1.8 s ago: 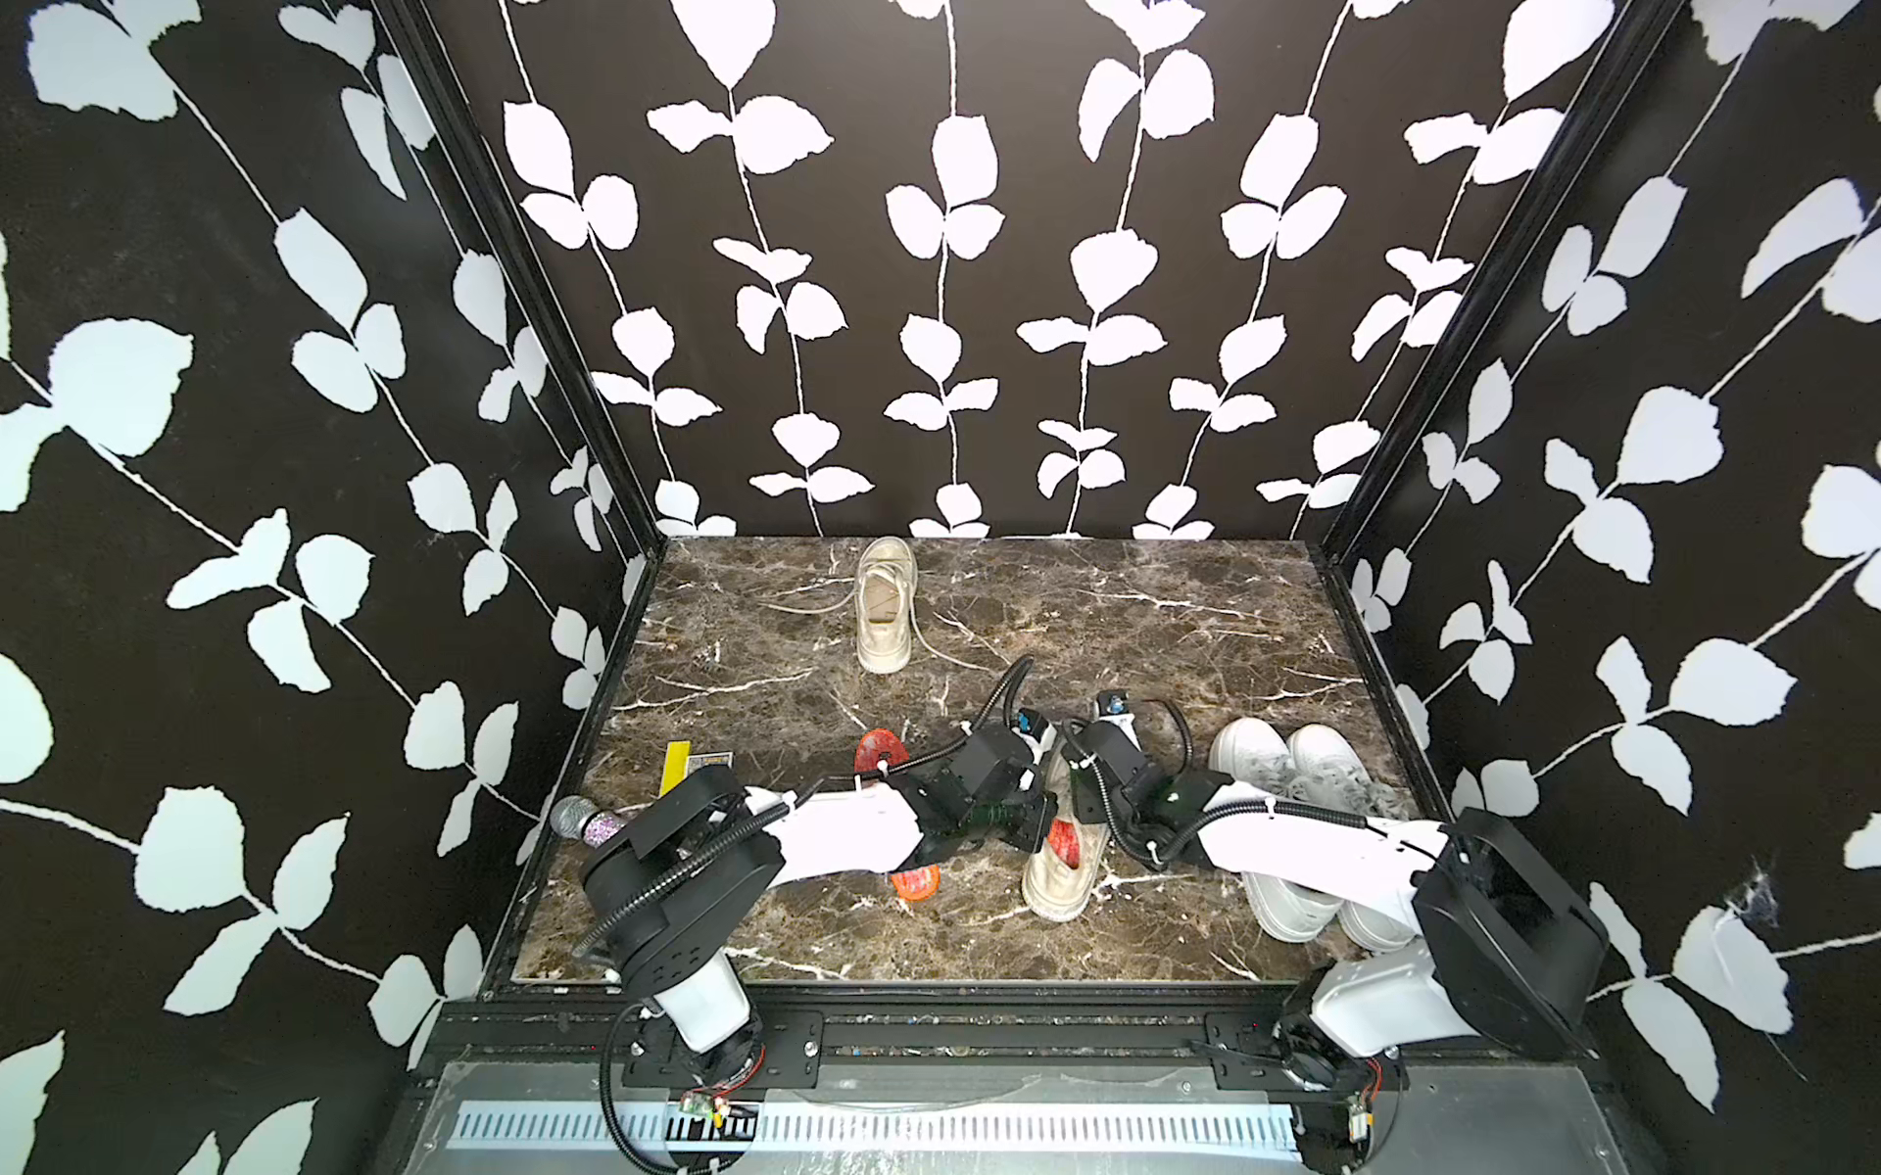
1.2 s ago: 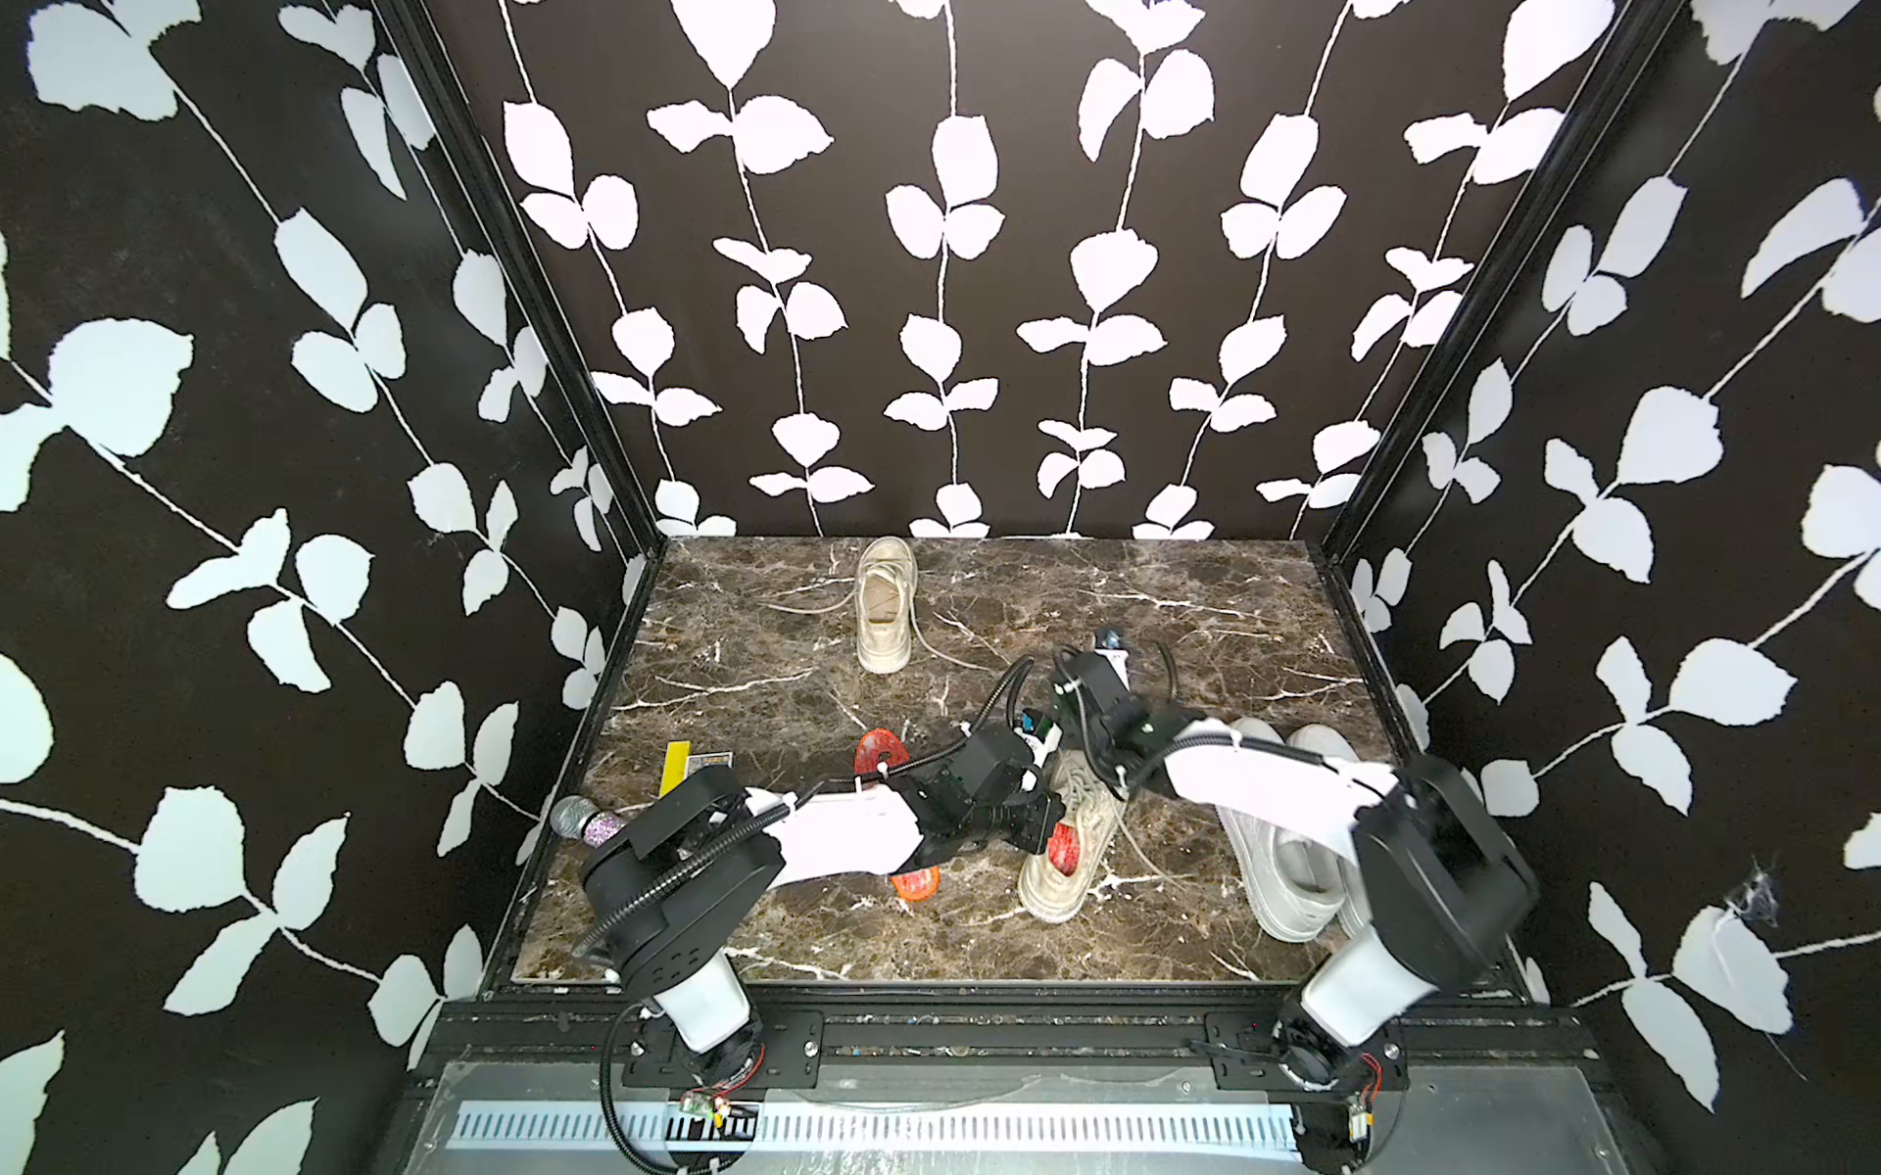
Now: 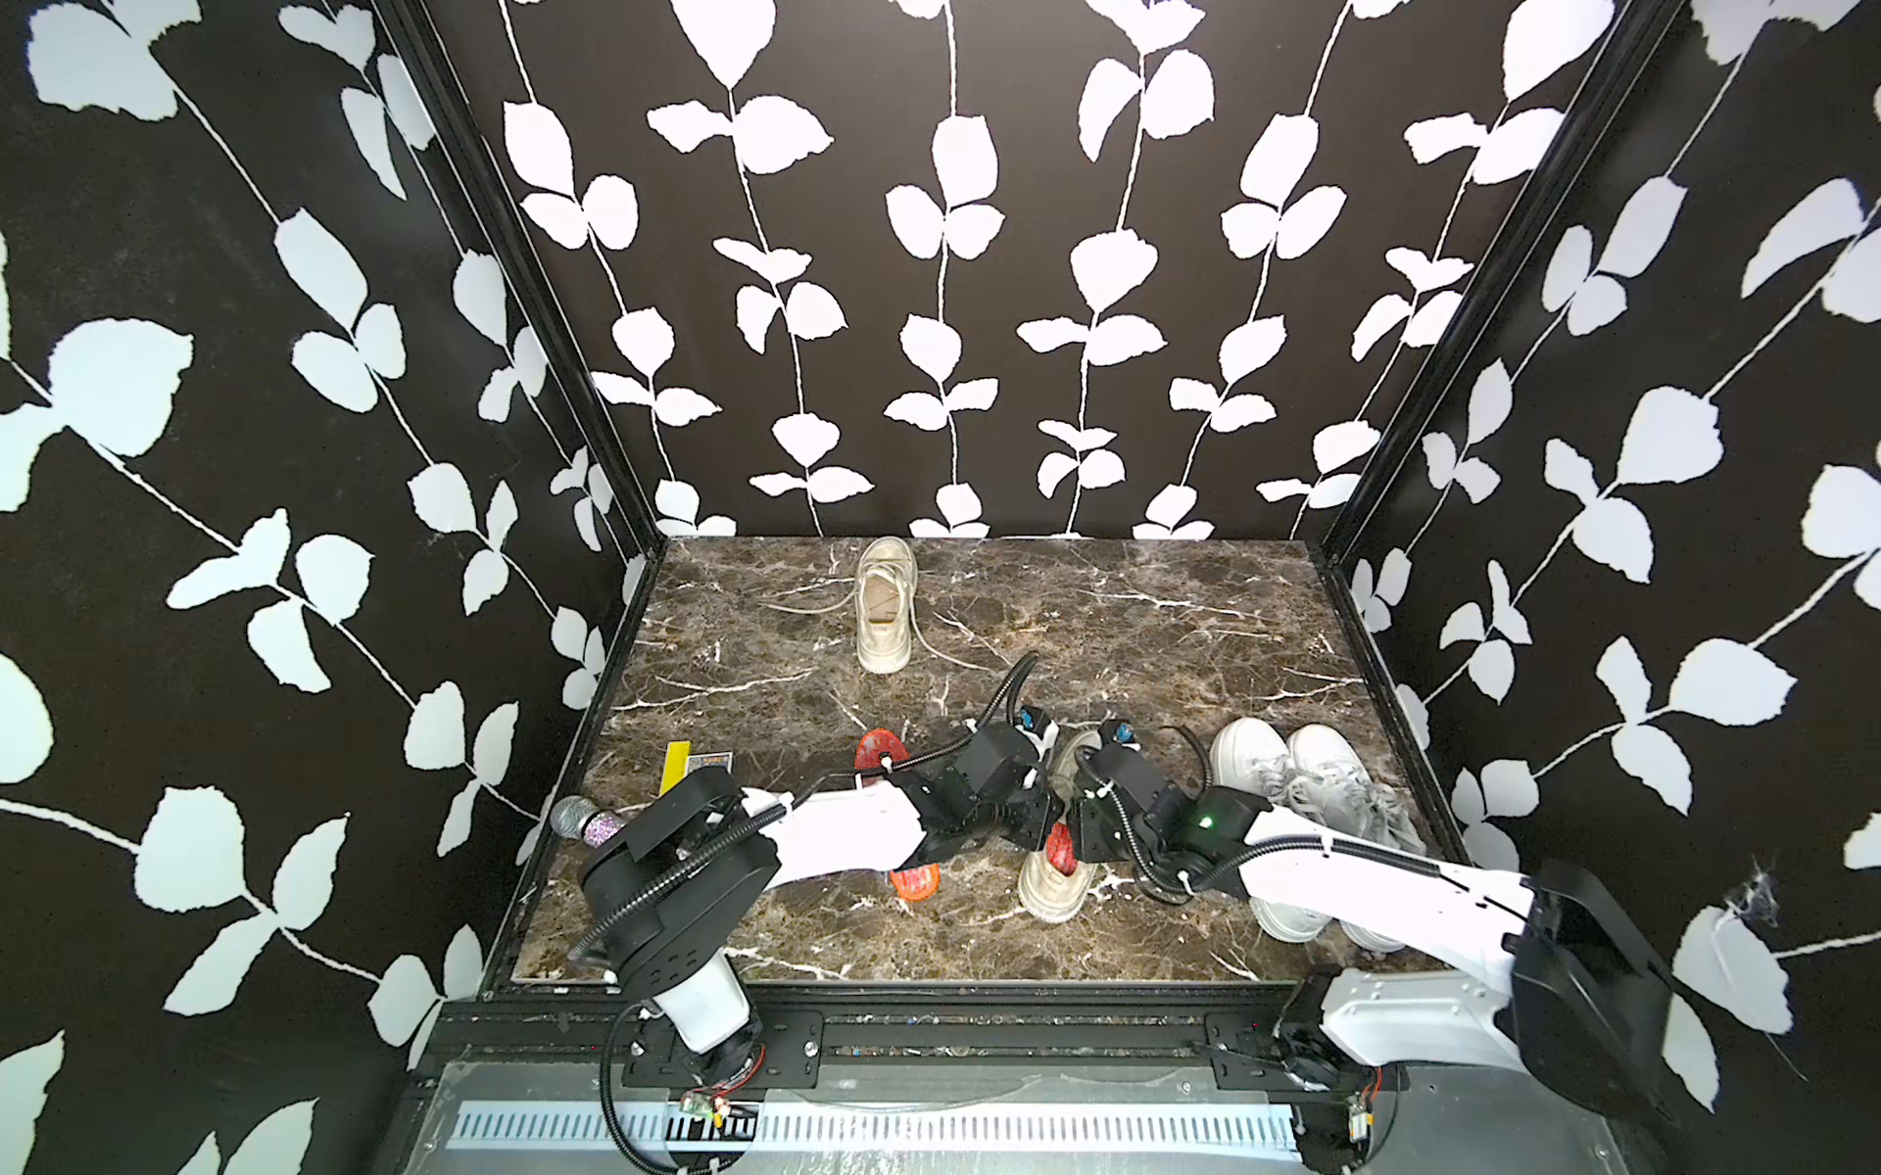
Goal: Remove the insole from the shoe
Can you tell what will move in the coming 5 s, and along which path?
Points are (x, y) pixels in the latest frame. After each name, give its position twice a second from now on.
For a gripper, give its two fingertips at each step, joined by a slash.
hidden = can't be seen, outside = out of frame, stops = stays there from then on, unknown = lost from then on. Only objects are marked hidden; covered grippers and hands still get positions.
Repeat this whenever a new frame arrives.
robot's right gripper: (1068, 820)/(1110, 819) (1086, 815)/(1092, 815) (1100, 802)/(1102, 802) (1111, 797)/(1114, 798) (1101, 781)/(1129, 782) (1057, 817)/(1077, 816) (1074, 832)/(1096, 833) (1043, 836)/(1080, 837) (1048, 833)/(1074, 833) (1054, 828)/(1063, 828) (1066, 816)/(1073, 817)

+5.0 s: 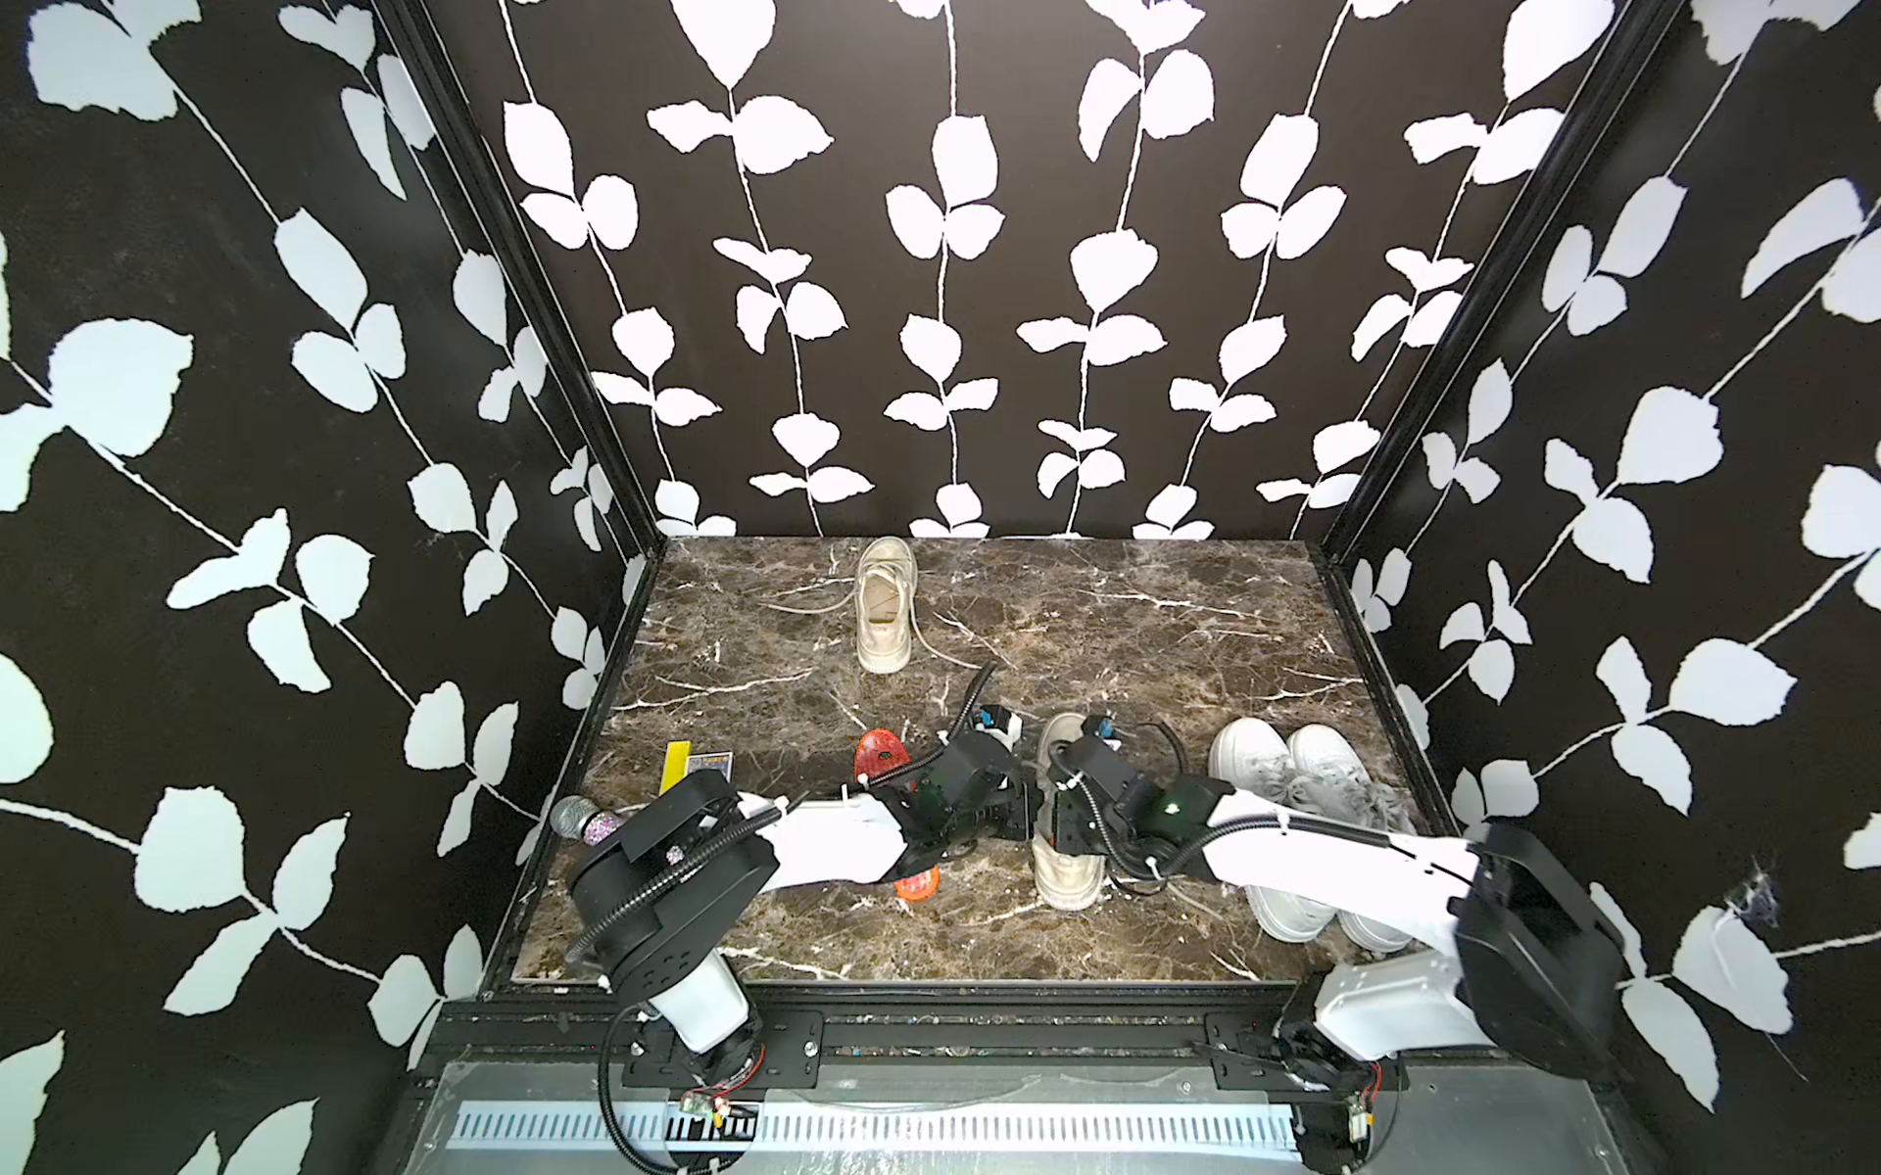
robot's right gripper: (1066, 816)/(1073, 817) (1068, 815)/(1074, 815) (1071, 807)/(1076, 806) (1069, 800)/(1072, 800) (1040, 815)/(1043, 815) (1037, 814)/(1056, 816) (1031, 811)/(1034, 812) (1044, 810)/(1046, 811) (1051, 807)/(1053, 807) stops

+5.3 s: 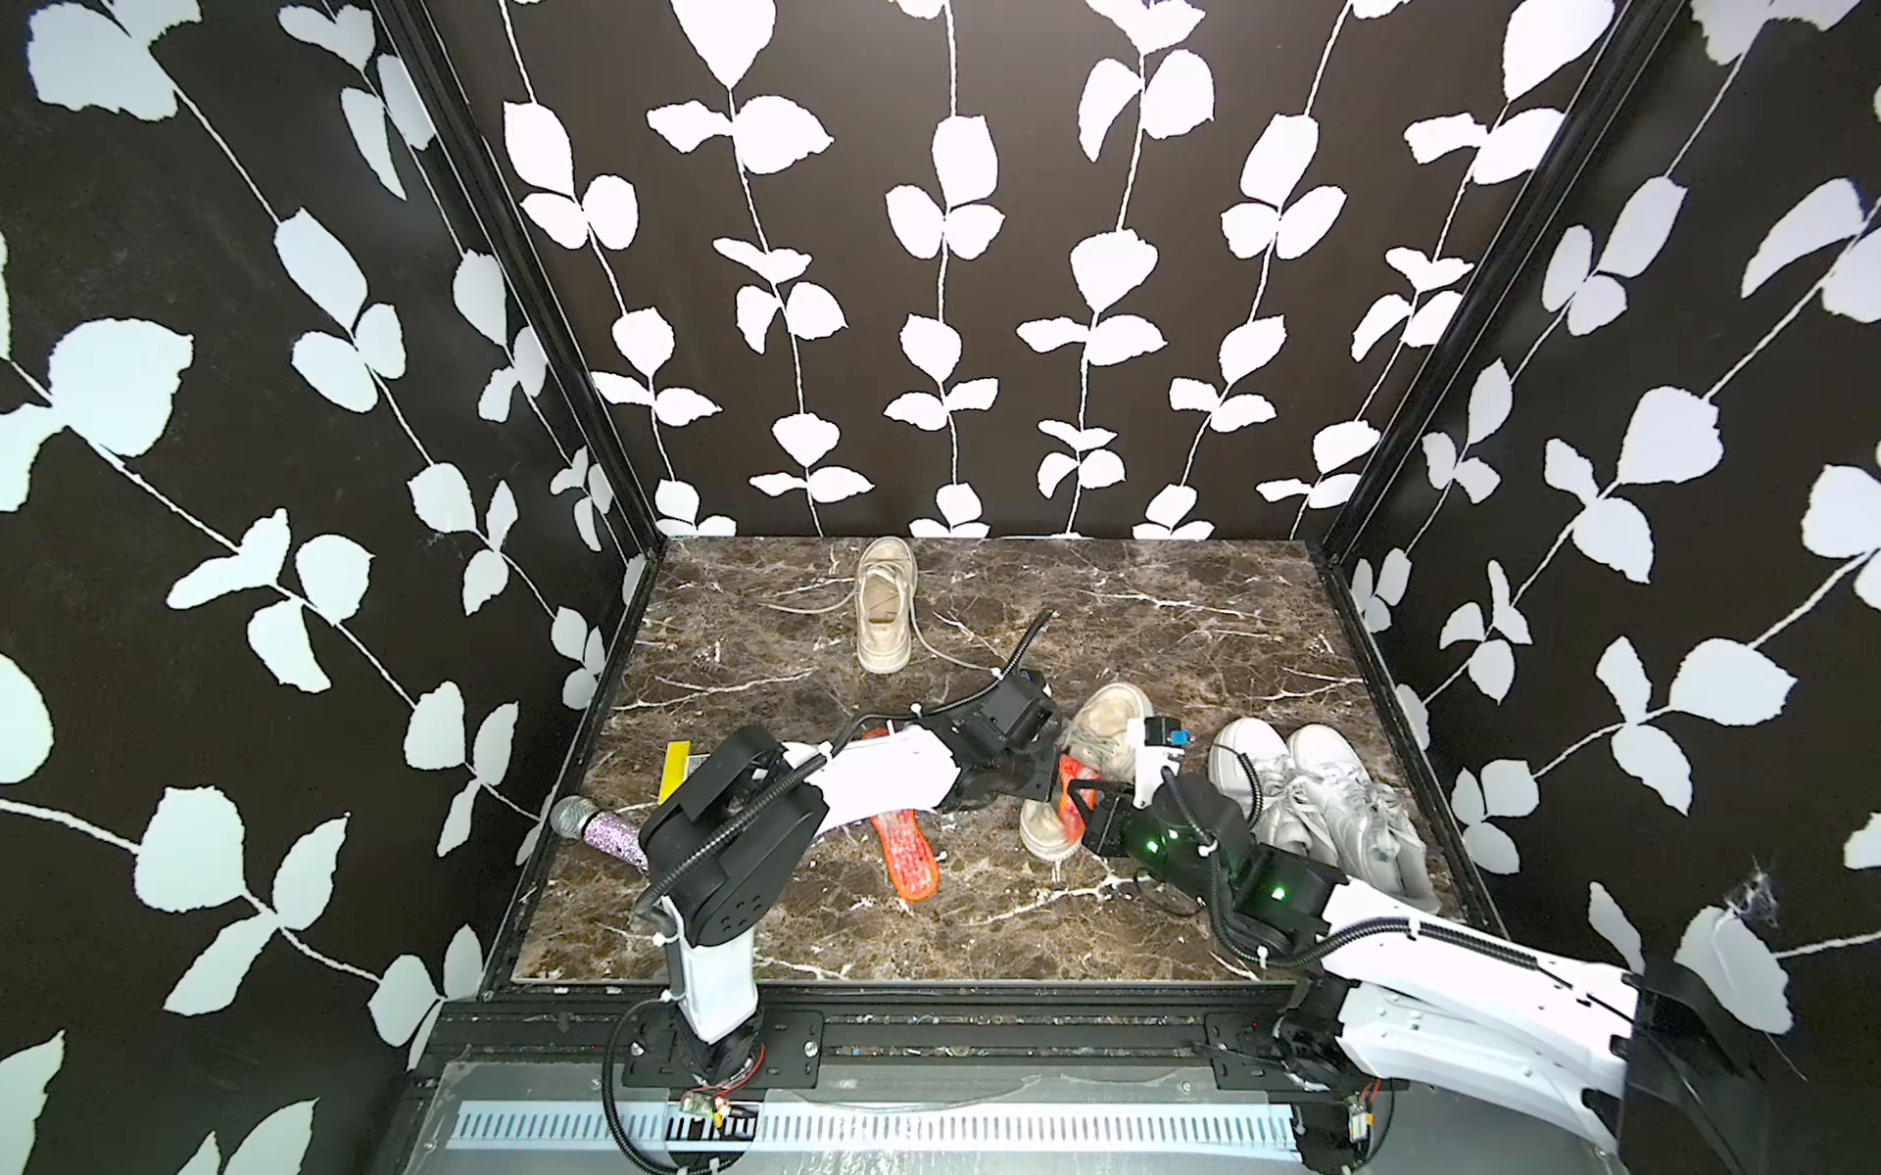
beige sneaker: (1082, 773) (1023, 714) (988, 652) (967, 605) stops
red-orange insole: (1087, 775) (1073, 770) (1079, 793) (1064, 828) (995, 806) (953, 793) stops
robot's left gripper: (1038, 768)/(1040, 768) (992, 724)/(994, 725) (964, 660)/(966, 660) (947, 614)/(948, 614) (934, 589)/(958, 588) (876, 624)/(920, 621) (853, 681)/(897, 674) (833, 693)/(884, 683) (806, 725)/(861, 711) stops
robot's right gripper: (1067, 788)/(1070, 788) (1064, 762)/(1066, 762) (1069, 786)/(1071, 786) (1048, 823)/(1050, 823) (981, 814)/(984, 813) (932, 802)/(934, 801) (944, 832)/(966, 828) (985, 815)/(1036, 806) (1183, 796)/(1245, 803) (1257, 835)/(1300, 850) (1256, 852)/(1267, 856)

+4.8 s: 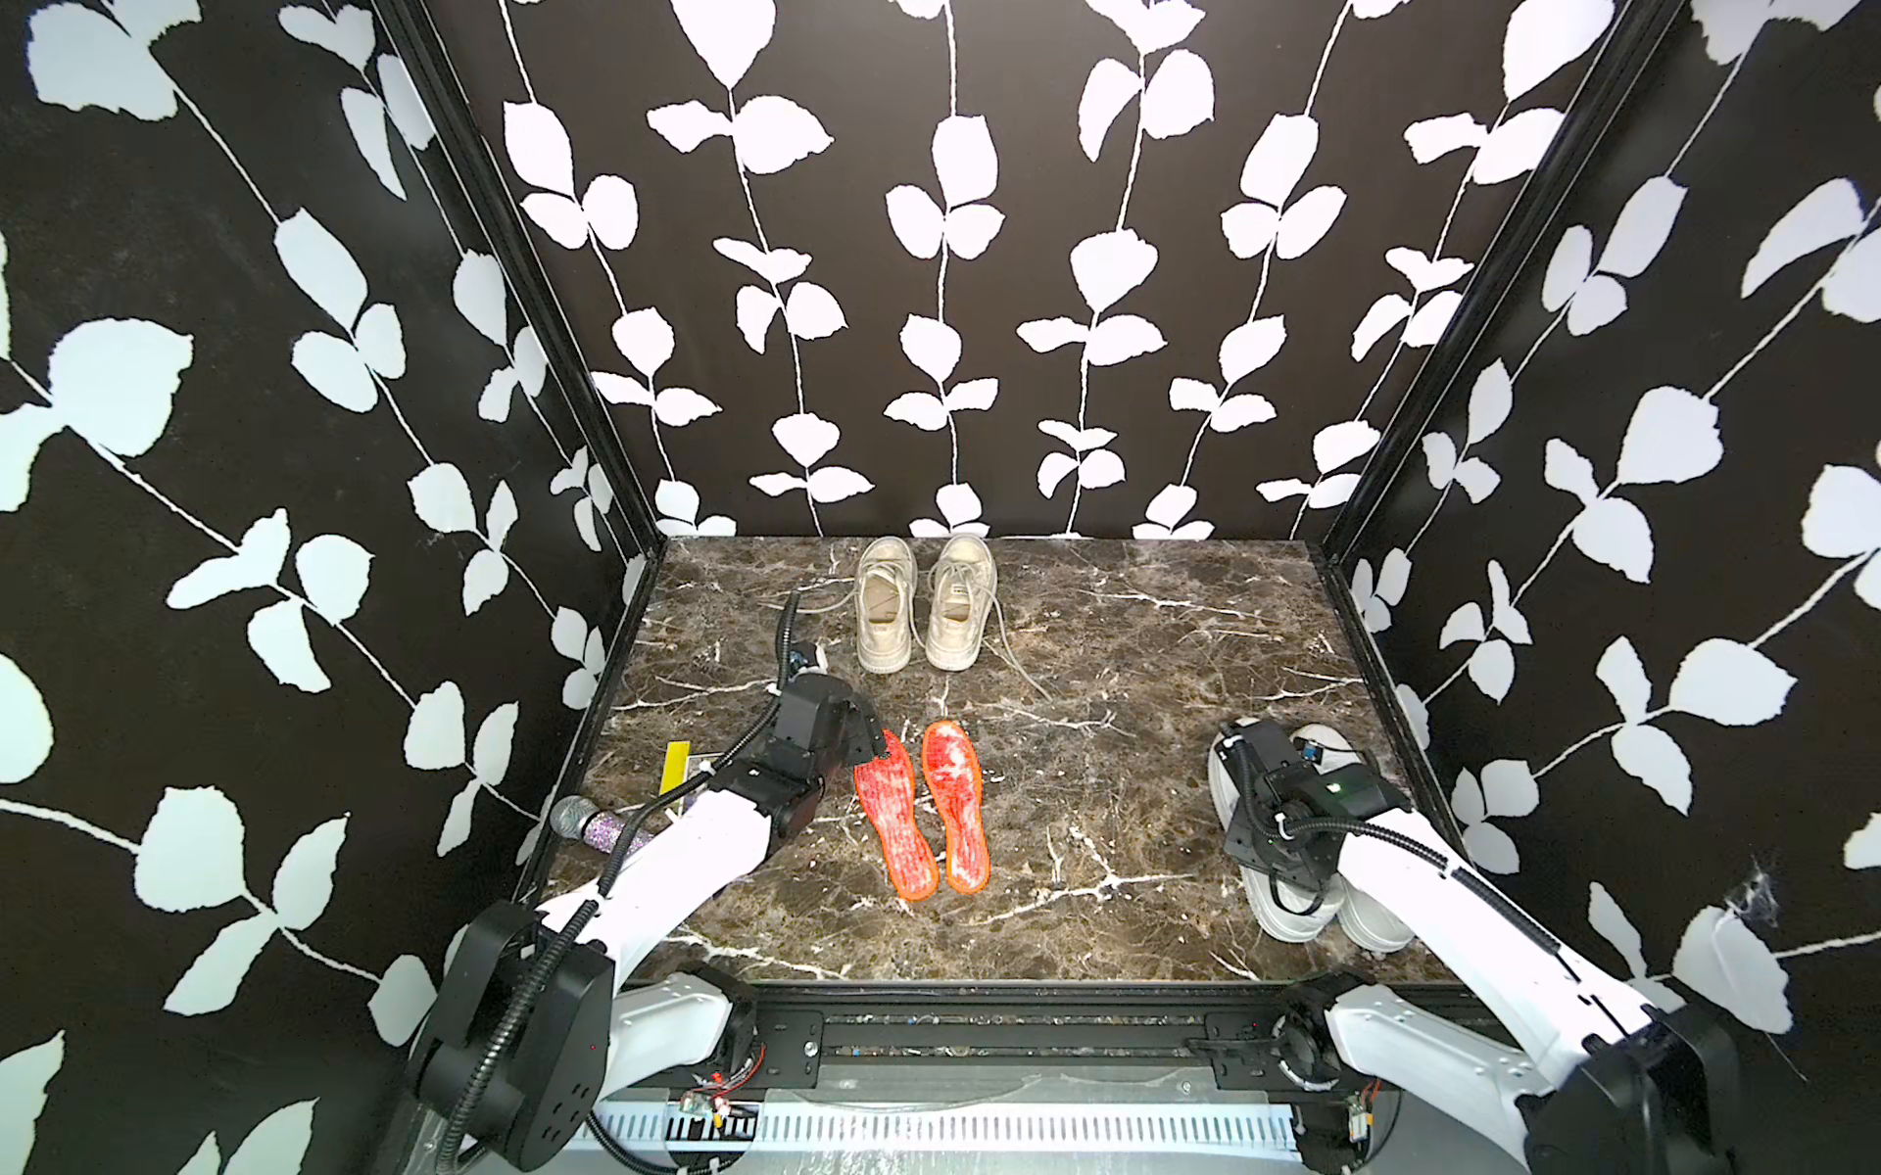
white sneaker: (1273, 828) (1267, 828) (1194, 815) (1122, 801) (1076, 794) stops
robot's left gripper: (816, 720)/(871, 707) (823, 722)/(878, 710) (839, 719)/(894, 708) (872, 724)/(927, 721) (903, 729)/(957, 732) (963, 757)/(1013, 771) (1020, 787)/(1067, 807) (1031, 774)/(1060, 784) (1042, 772)/(1051, 779) (1052, 782)/(1062, 790) (1052, 782)/(1065, 793)
robot's right gripper: (1255, 847)/(1283, 859) (1244, 845)/(1248, 847) (1204, 833)/(1208, 835) (1127, 817)/(1130, 817) (1052, 815)/(1068, 813) (1065, 779)/(1090, 776) (1110, 804)/(1137, 801) (1106, 793)/(1134, 790) (1096, 793)/(1124, 791) (1090, 790)/(1114, 788) (1079, 788)/(1101, 785)

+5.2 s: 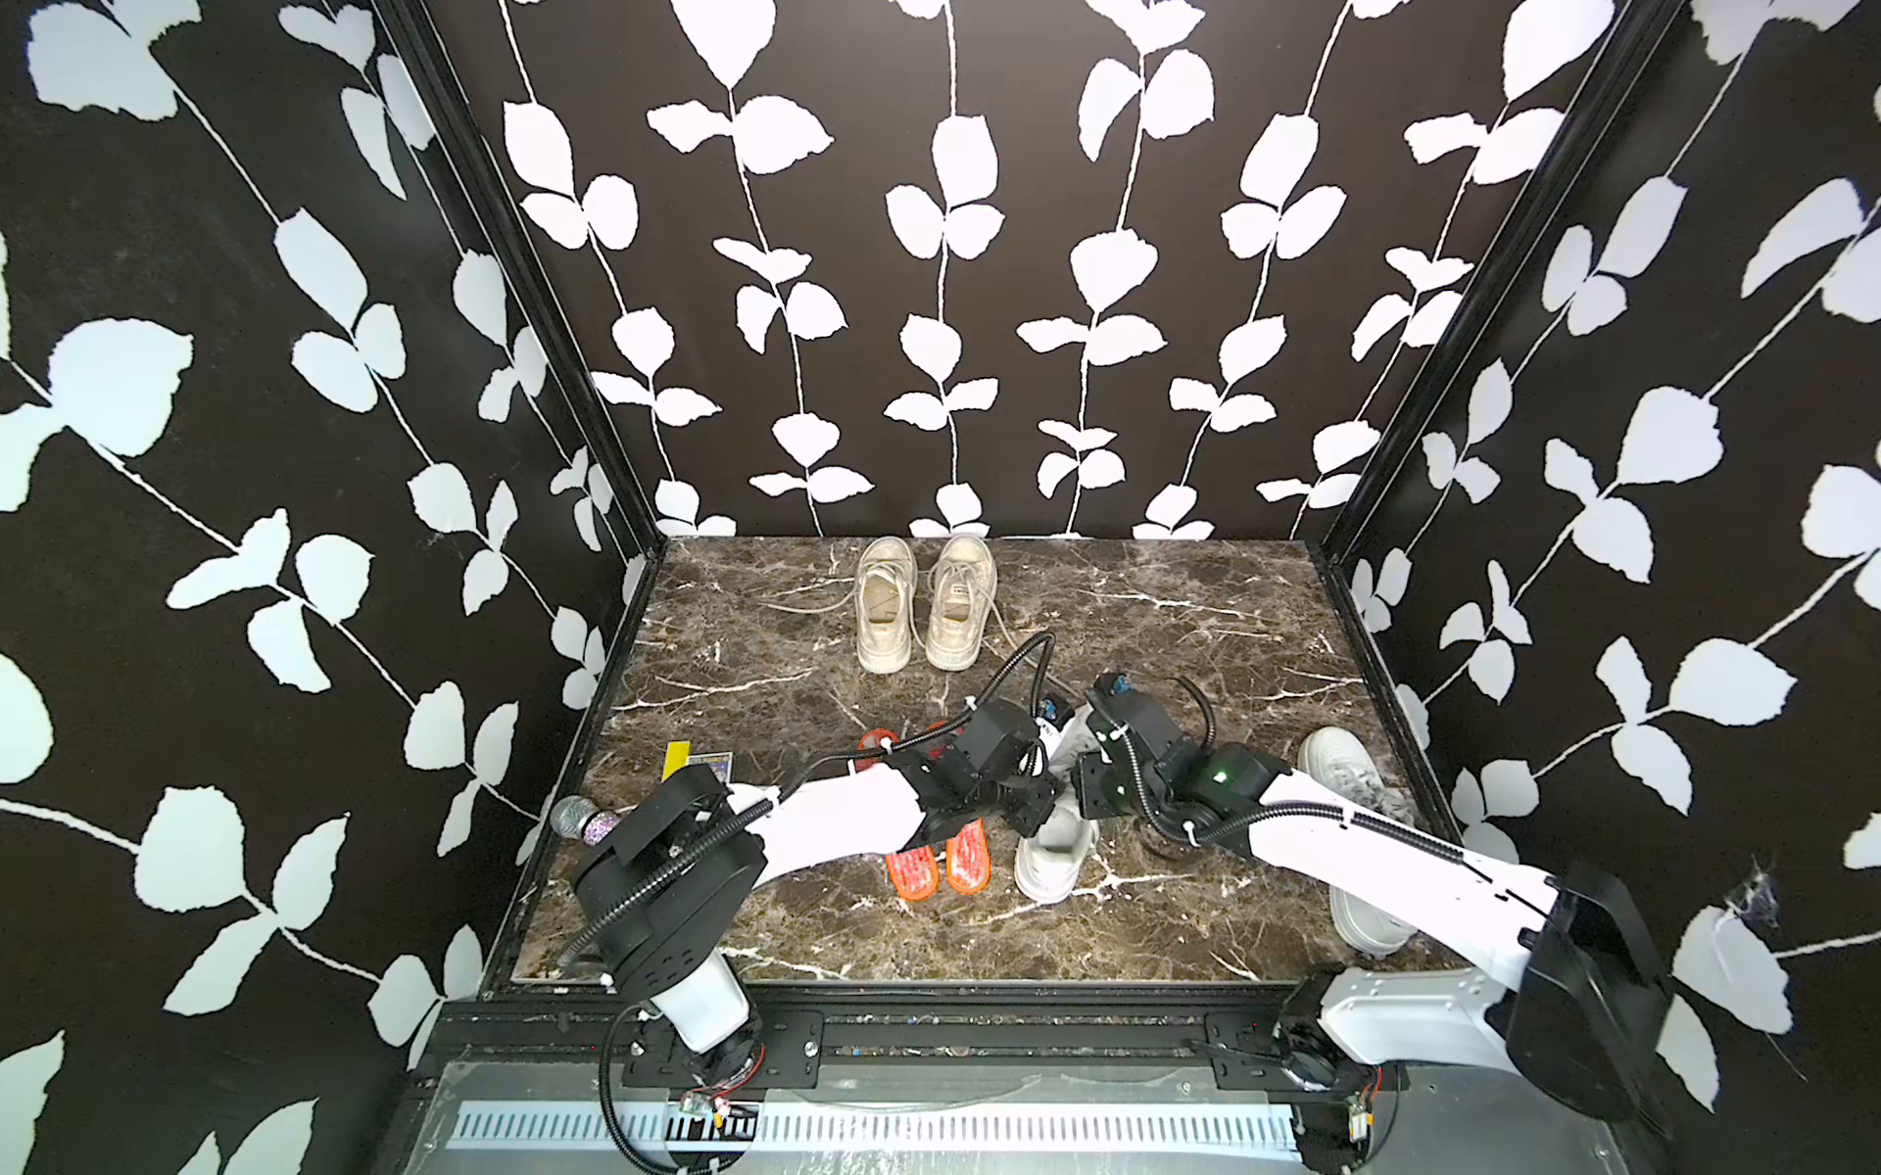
robot's right gripper: (1073, 776)/(1098, 773) (1083, 772)/(1089, 771) (1098, 766)/(1099, 766) (1155, 752)/(1156, 752) (1253, 741)/(1256, 742) (1184, 717)/(1220, 721) (1173, 772)/(1217, 779) (1080, 796)/(1121, 794) (1082, 798)/(1098, 797) stops

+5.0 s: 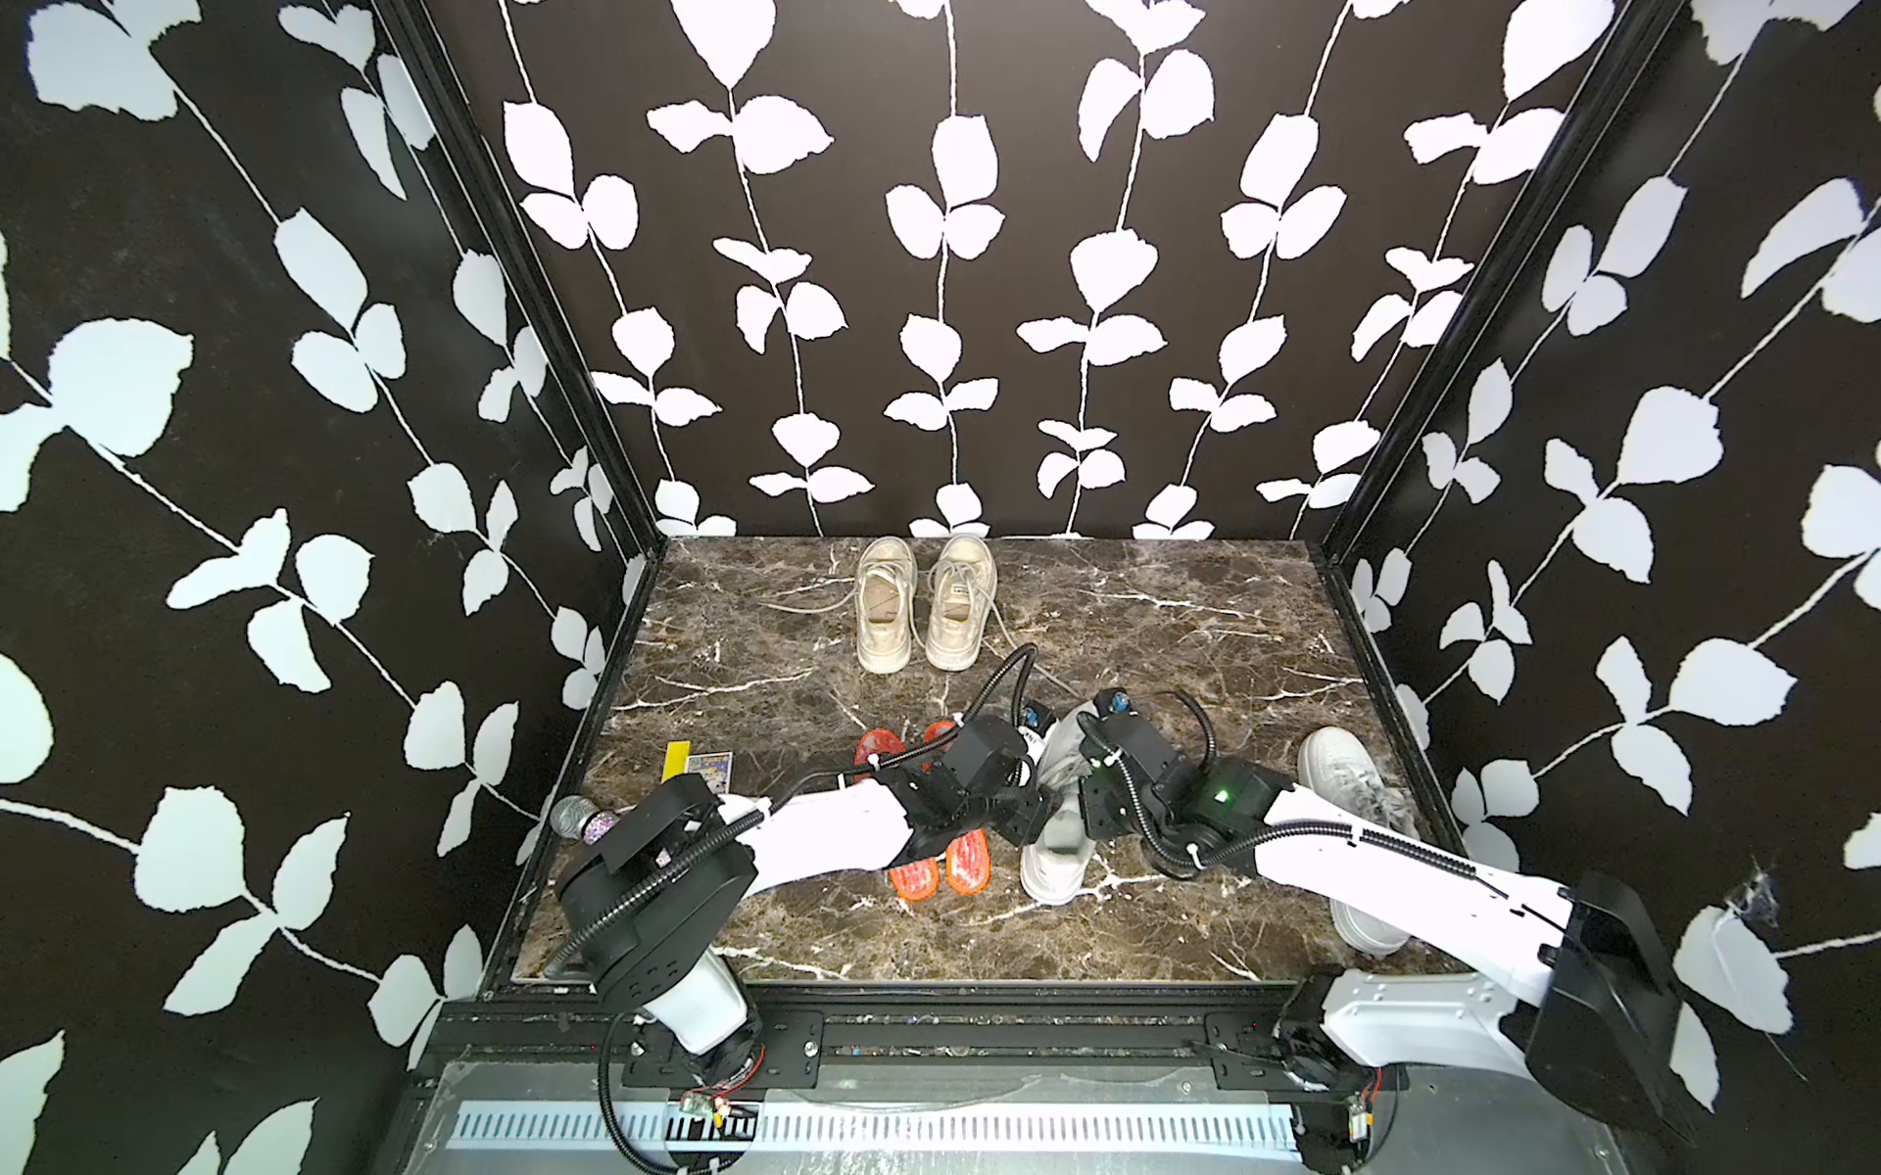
robot's right gripper: (1091, 789)/(1099, 788) (1085, 788)/(1100, 786) (1092, 789)/(1099, 788) (1096, 790)/(1103, 788) (1097, 781)/(1099, 781) (1150, 766)/(1153, 766) (1236, 760)/(1238, 761) (1306, 775)/(1309, 776) (1244, 758)/(1295, 766) (1108, 769)/(1156, 759) (1095, 771)/(1130, 763)

